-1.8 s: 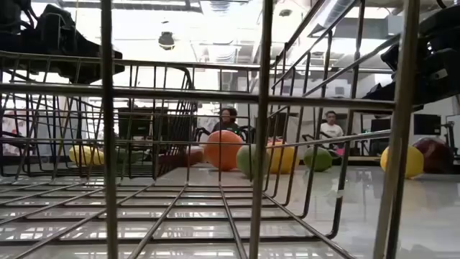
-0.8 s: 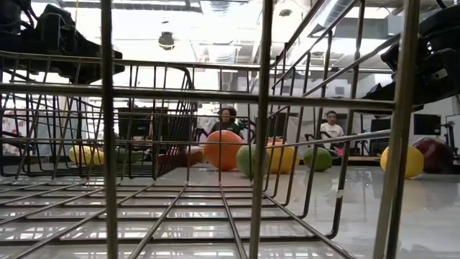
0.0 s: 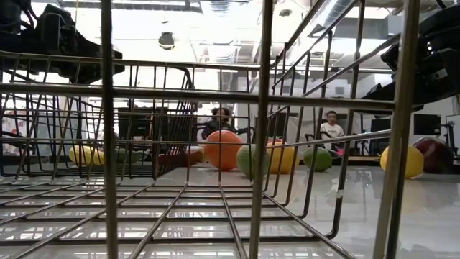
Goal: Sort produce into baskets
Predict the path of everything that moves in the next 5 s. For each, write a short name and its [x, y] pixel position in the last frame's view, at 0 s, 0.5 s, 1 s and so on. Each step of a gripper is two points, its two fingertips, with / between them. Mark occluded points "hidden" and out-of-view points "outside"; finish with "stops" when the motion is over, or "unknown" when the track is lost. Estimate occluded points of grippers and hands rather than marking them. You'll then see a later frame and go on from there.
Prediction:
robot's left gripper: [124, 69]/[122, 59] [124, 69]/[122, 59] [124, 69]/[122, 59] [124, 69]/[122, 59] [124, 70]/[122, 58] [124, 73]/[123, 52] [120, 77]/[124, 58] [119, 52]/[124, 38] [148, 53]/[158, 46] [154, 91]/[163, 88] [163, 122]/[172, 118]
robot's right gripper: [357, 104]/[347, 111] [357, 104]/[347, 111] [357, 104]/[347, 111] [357, 104]/[347, 111] [357, 104]/[347, 111] [351, 85]/[342, 95] [349, 80]/[341, 94] [337, 65]/[334, 78] [324, 60]/[324, 73] [321, 69]/[320, 83] [320, 73]/[318, 86]

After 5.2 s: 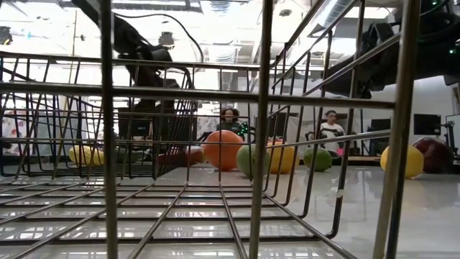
green cucumber: [125, 156] [125, 156] [125, 156] [125, 156] [125, 156] [125, 156] [125, 155] [130, 106] [165, 68] [126, 153] [144, 158]
robot's left gripper: [166, 128]/[175, 125] [165, 135]/[175, 133] [162, 118]/[169, 116] [121, 117]/[131, 115] [117, 150]/[128, 148] [119, 153]/[128, 154] [119, 153]/[123, 154] [137, 129]/[140, 128] [163, 66]/[162, 60] [136, 77]/[133, 67] [101, 78]/[101, 78]
robot's right gripper: [319, 76]/[318, 89] [318, 74]/[317, 86] [319, 77]/[318, 88] [318, 71]/[317, 83] stops

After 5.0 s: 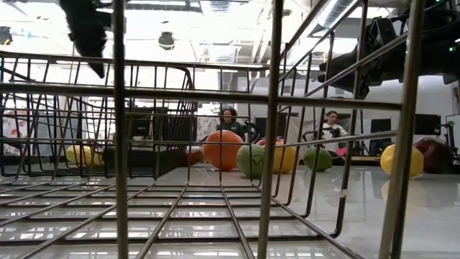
green cucumber: [144, 158] [139, 159] [134, 158] [134, 158] [141, 158] [148, 158] stops
yellow corn cob: [86, 155] [86, 155] [86, 155] [88, 156] [93, 155] [94, 156] [105, 142] [138, 81] [142, 90] [138, 120] [133, 149]
silver wire basket: [199, 137] [199, 137] [199, 137] [199, 137] [204, 135] [213, 133] [218, 132] stops
black wire basket: [95, 119] [95, 119] [95, 119] [97, 119] [101, 119] [106, 120] stops
robot's left gripper: [101, 78]/[101, 78] [84, 103]/[70, 106] [84, 130]/[70, 133] [74, 144]/[69, 147] [85, 148]/[76, 149] [90, 151]/[75, 152] [91, 146]/[85, 147] [133, 89]/[131, 88] [119, 78]/[111, 70] [116, 77]/[103, 64] [128, 70]/[119, 59]
robot's right gripper: [318, 69]/[316, 81] [318, 69]/[316, 81] [318, 69]/[316, 81] [318, 68]/[316, 80] [318, 68]/[316, 80] [318, 67]/[316, 80] [318, 67]/[316, 80] [318, 66]/[316, 79] [304, 57]/[300, 72] [270, 46]/[265, 64] [265, 87]/[264, 94]

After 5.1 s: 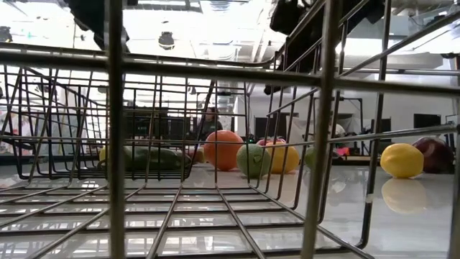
yellow corn cob: [132, 155] [132, 155] [132, 155] [132, 155] [132, 155] [132, 155] [132, 155] [132, 155] [134, 155] [140, 155] [142, 155]
orange-yellow lemon: [280, 157] [280, 157] [300, 155] [290, 95] hidden hidden hidden hidden [227, 156] [217, 157] [214, 158]
silver wire basket: [218, 132] [218, 132] [218, 132] [218, 132] [218, 132] [218, 132] [218, 132] [218, 132] [208, 132] [165, 130] [148, 129]
black wire basket: [109, 121] [109, 121] [109, 121] [109, 121] [109, 121] [109, 121] [109, 121] [109, 121] [110, 121] [117, 121] [120, 121]
robot's left gripper: [133, 63]/[126, 51] [149, 53]/[143, 46] [148, 53]/[142, 47] [148, 53]/[142, 47] [149, 56]/[149, 51] [149, 46]/[140, 30] [133, 38]/[112, 13] [125, 59]/[102, 38] [103, 82]/[81, 75] [102, 83]/[87, 81] [124, 78]/[102, 77]
robot's right gripper: [266, 91]/[265, 96] [286, 130]/[276, 128] [287, 170]/[276, 162] [278, 128]/[273, 126] outside outside outside/[213, 12] [288, 60]/[292, 70] [288, 52]/[292, 64] [288, 49]/[291, 63] [272, 82]/[278, 90]

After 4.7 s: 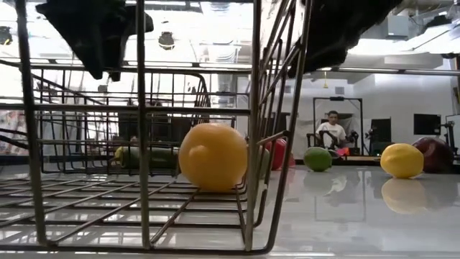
light green lime: [253, 160] [254, 160] [254, 160] [254, 160] [263, 160] [272, 160] [264, 161] [275, 161] [288, 137] [299, 108] [311, 78]
robot's left gripper: [118, 82]/[104, 81] [130, 65]/[106, 62] outside outside outside outside outside outside outside outside outside
robot's right gripper: [281, 68]/[287, 80] [278, 93]/[283, 100] [256, 122]/[259, 126] [241, 155]/[245, 154] [263, 157]/[263, 153] [272, 122]/[282, 129] [252, 126]/[266, 127] [259, 137]/[274, 134] [279, 165]/[292, 156] [297, 176]/[305, 167] [293, 108]/[300, 110]

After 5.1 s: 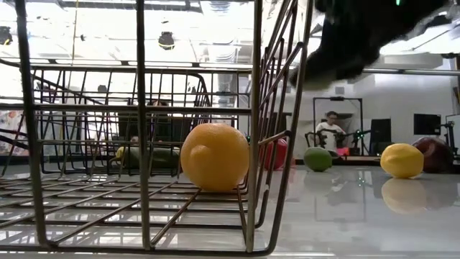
light green lime: [313, 72] [269, 80] [224, 88] [160, 163] [124, 167] [133, 168] [138, 169] stops
dark green lime: [318, 159] [318, 159] [318, 159] [318, 159] [318, 159] [317, 159] [308, 124] [269, 50] [196, 52] [113, 132] [84, 153]
robot's left gripper: outside outside outside outside outside outside outside outside outside outside [174, 2]/outside
robot's right gripper: [288, 82]/[294, 89] outside/[245, 13] outside/[212, 28] [290, 109]/[300, 108] [303, 146]/[313, 143] [316, 169]/[323, 165] [300, 138]/[305, 138] [257, 51]/[260, 62] outside/[195, 17] outside/[228, 30] [401, 126]/[381, 123]

